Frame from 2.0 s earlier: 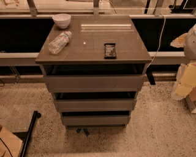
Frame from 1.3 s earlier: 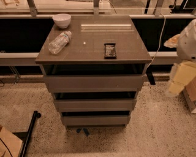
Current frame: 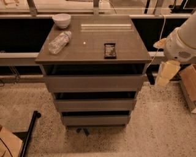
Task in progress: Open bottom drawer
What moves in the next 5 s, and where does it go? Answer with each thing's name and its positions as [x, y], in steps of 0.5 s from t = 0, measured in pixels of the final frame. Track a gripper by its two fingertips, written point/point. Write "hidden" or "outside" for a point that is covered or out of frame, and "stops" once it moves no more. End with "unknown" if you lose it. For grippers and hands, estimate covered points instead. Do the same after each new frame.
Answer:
robot gripper: [154, 46]/[157, 87] [150, 58]/[152, 98] [147, 69]/[148, 106] [142, 73]/[142, 109] [137, 78]/[136, 111] [134, 83]/[132, 115] [132, 88]/[129, 119] [128, 92]/[127, 124] [124, 101]/[124, 132] [123, 103]/[123, 133] [123, 105]/[122, 133]

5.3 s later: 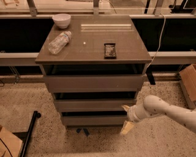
robot gripper: [122, 106]/[122, 134] [121, 108]/[120, 134] [121, 108]/[119, 134] [121, 111]/[119, 136] [121, 113]/[118, 137] [121, 115]/[117, 137] [122, 113]/[116, 135] [122, 112]/[115, 132] [119, 112]/[112, 130] [116, 111]/[109, 128] [114, 112]/[109, 125]

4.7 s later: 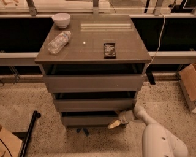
grey drawer: [96, 119] [96, 119] [96, 122] [95, 123] [95, 123] [95, 123] [96, 122] [96, 124] [96, 126] [96, 128] [96, 130]
robot gripper: [115, 111]/[109, 128] [113, 113]/[108, 124] [112, 119]/[111, 124] [111, 121]/[110, 125] [113, 120]/[110, 128] [115, 119]/[110, 132] [118, 117]/[110, 135] [117, 122]/[111, 136] [116, 126]/[112, 136] [116, 130]/[113, 138] [117, 133]/[114, 143]

